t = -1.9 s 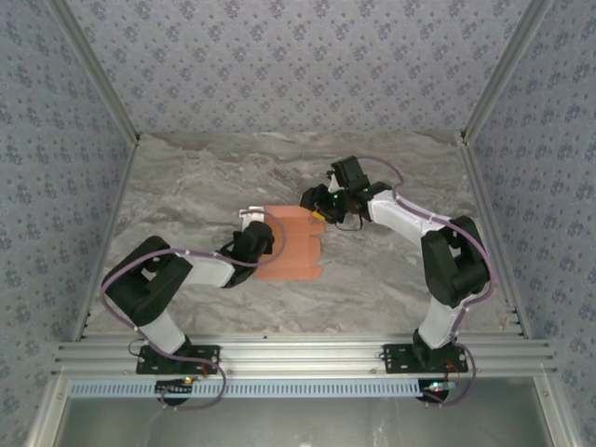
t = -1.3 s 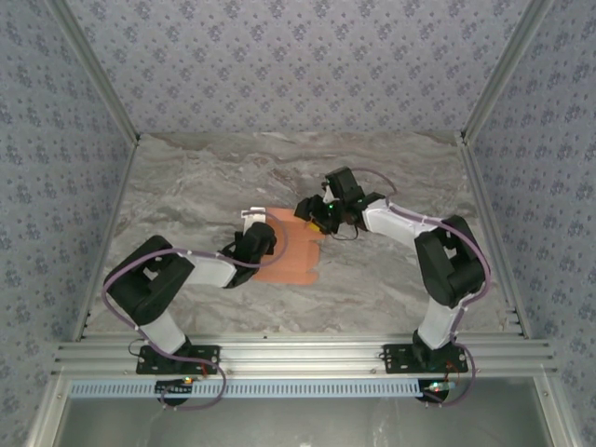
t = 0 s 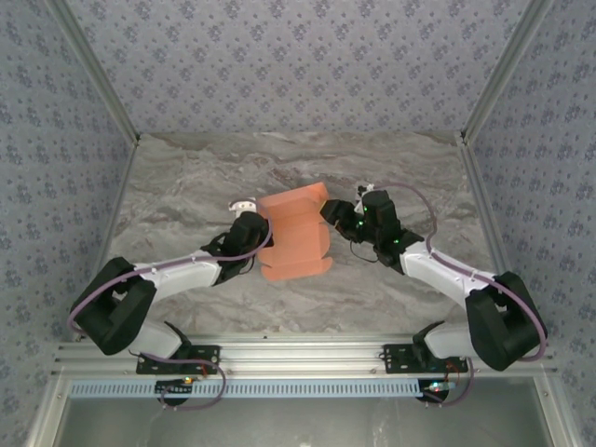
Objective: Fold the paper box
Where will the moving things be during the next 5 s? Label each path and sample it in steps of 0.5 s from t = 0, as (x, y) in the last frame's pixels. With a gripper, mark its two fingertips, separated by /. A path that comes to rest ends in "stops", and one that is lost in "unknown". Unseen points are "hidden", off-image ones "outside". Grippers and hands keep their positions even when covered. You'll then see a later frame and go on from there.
orange paper box: (294, 231) (295, 230) (297, 229) (301, 230) (301, 226) (301, 226) (298, 233) (304, 234) (310, 236) stops
robot's left gripper: (263, 223)/(263, 223) (264, 221)/(265, 221) (266, 225)/(267, 224) (273, 229)/(273, 229) (274, 228)/(274, 228) (274, 226)/(274, 226) (268, 227)/(268, 226) (270, 226)/(271, 226) (287, 225)/(287, 225) stops
robot's right gripper: (321, 209)/(329, 217) (315, 214)/(328, 218) (321, 216)/(340, 221) (318, 209)/(335, 214) (308, 213)/(325, 214) (310, 221)/(328, 217) (328, 233)/(345, 225) (363, 220)/(376, 219) (349, 232)/(360, 226) (340, 235)/(349, 229) (343, 239)/(356, 228)

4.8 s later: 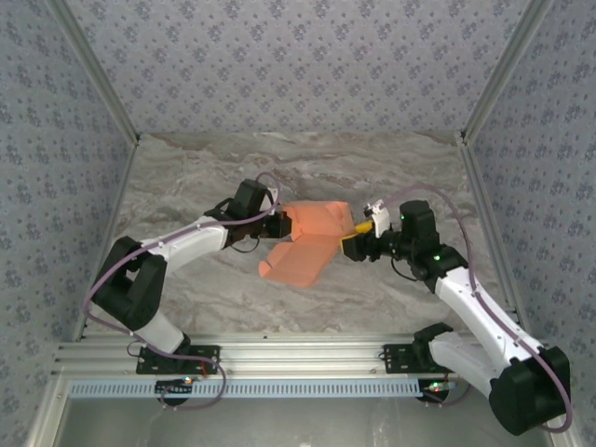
orange paper box: (308, 240) (304, 237) (301, 240) (299, 240) (297, 238) (297, 236) (302, 238) (308, 238) (306, 255) (303, 261) (299, 264)
robot's left gripper: (290, 227)/(290, 227) (286, 224)/(286, 224) (288, 226)/(288, 226) (289, 226)/(289, 226) (281, 225)/(281, 225) (273, 225)/(273, 225) (272, 228)/(272, 228) (269, 232)/(282, 230) (232, 227)/(261, 218) (245, 230)/(272, 229) (253, 229)/(279, 229)
robot's right gripper: (339, 241)/(352, 231) (346, 232)/(357, 221) (337, 233)/(343, 227) (329, 230)/(335, 224) (326, 229)/(338, 222) (315, 216)/(326, 211) (315, 216)/(325, 212) (319, 210)/(322, 209) (308, 228)/(311, 226) (294, 235)/(297, 233) (290, 238)/(296, 233)

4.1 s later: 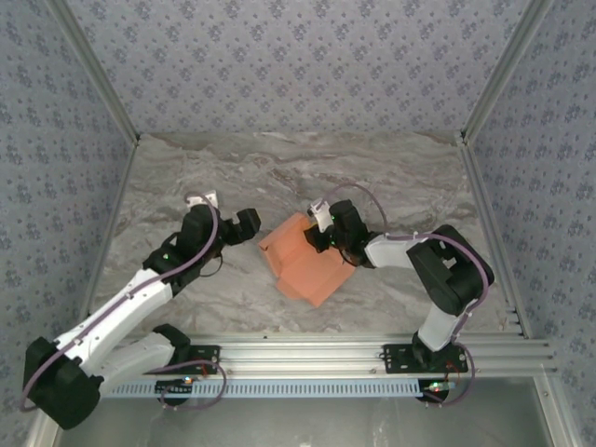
orange paper box: (305, 259) (302, 262) (299, 264) (296, 266) (295, 265) stops
robot's left gripper: (224, 224)/(254, 215) (247, 230)/(275, 229) (254, 228)/(280, 228) (256, 226)/(281, 226) (260, 227)/(285, 227) (264, 226)/(286, 226) (269, 222)/(289, 223) (266, 222)/(287, 222) (257, 225)/(281, 225) (243, 232)/(268, 231) (240, 239)/(262, 238)
robot's right gripper: (305, 231)/(308, 229) (292, 238)/(295, 235) (290, 238)/(296, 232) (294, 229)/(295, 228) (298, 238)/(305, 234) (298, 238)/(304, 234) (303, 233)/(304, 232) (302, 241)/(313, 235) (307, 247)/(320, 238) (280, 268)/(289, 255) (253, 286)/(262, 269)

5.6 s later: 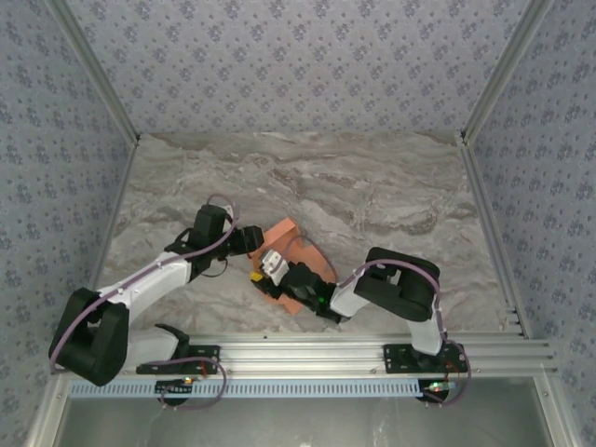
orange paper box: (291, 265) (292, 266) (292, 266) (290, 264) (285, 250) (284, 249) (283, 254) (283, 254) (285, 255) (289, 257) (302, 269)
robot's left gripper: (244, 240)/(261, 237) (247, 242)/(262, 237) (250, 244)/(263, 238) (253, 242)/(264, 236) (251, 241)/(262, 234) (240, 241)/(257, 233) (225, 237)/(250, 229) (236, 257)/(262, 256) (241, 259)/(265, 265) (248, 259)/(261, 263) (269, 248)/(275, 258)
robot's right gripper: (253, 271)/(262, 259) (254, 266)/(260, 259) (250, 263)/(257, 253) (247, 261)/(250, 254) (246, 261)/(248, 257) (248, 266)/(250, 257) (254, 274)/(258, 261) (268, 273)/(271, 259) (298, 247)/(305, 235) (298, 247)/(305, 235) (313, 243)/(321, 227)

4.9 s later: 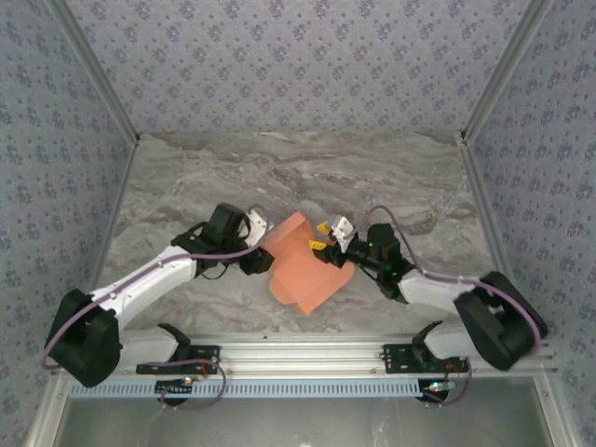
orange paper box: (304, 264) (298, 289) (301, 290) (304, 290) (305, 286) (305, 286) (304, 285) (303, 285) (302, 285) (301, 283) (309, 259)
robot's left gripper: (263, 253)/(272, 260) (269, 255)/(270, 268) (274, 261)/(273, 274) (275, 257)/(274, 273) (266, 251)/(267, 280) (273, 241)/(274, 270) (278, 252)/(277, 267) (279, 250)/(279, 264) (278, 250)/(278, 265) (276, 251)/(276, 264) (278, 244)/(281, 256)
robot's right gripper: (309, 242)/(317, 229) (322, 264)/(330, 234) (321, 281)/(324, 254) (320, 272)/(322, 258) (325, 265)/(328, 250) (323, 267)/(324, 252) (323, 267)/(324, 251) (318, 271)/(321, 248) (323, 267)/(327, 244) (320, 257)/(323, 244) (321, 247)/(333, 226)

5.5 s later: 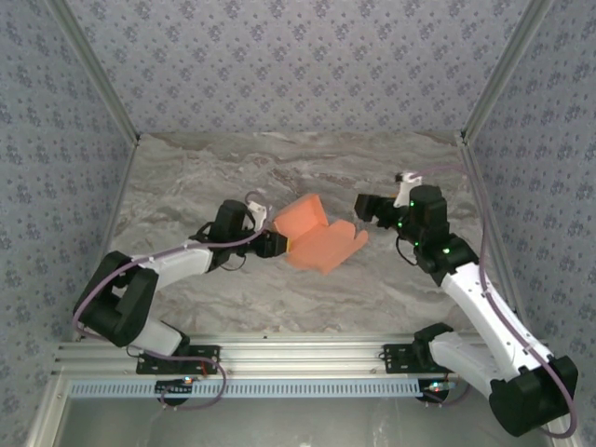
orange paper box: (317, 235) (318, 225) (323, 224) (321, 223) (314, 239) (314, 245) (315, 252) (315, 253) (313, 251) (310, 249) (308, 248)
robot's left gripper: (281, 241)/(289, 243) (286, 231)/(295, 231) (283, 231)/(299, 229) (253, 228)/(279, 223) (244, 235)/(268, 231) (263, 238)/(284, 248) (266, 231)/(284, 247) (275, 229)/(285, 239) (282, 230)/(285, 232) (284, 231)/(285, 232) (286, 238)/(287, 239)
robot's right gripper: (359, 198)/(387, 200) (347, 225)/(362, 244) (348, 231)/(349, 232) (348, 213)/(348, 213) (329, 229)/(329, 229) (326, 228)/(332, 211) (344, 258)/(360, 243) (349, 239)/(355, 235) (344, 246)/(347, 244) (336, 248)/(338, 247) (335, 243)/(341, 241)

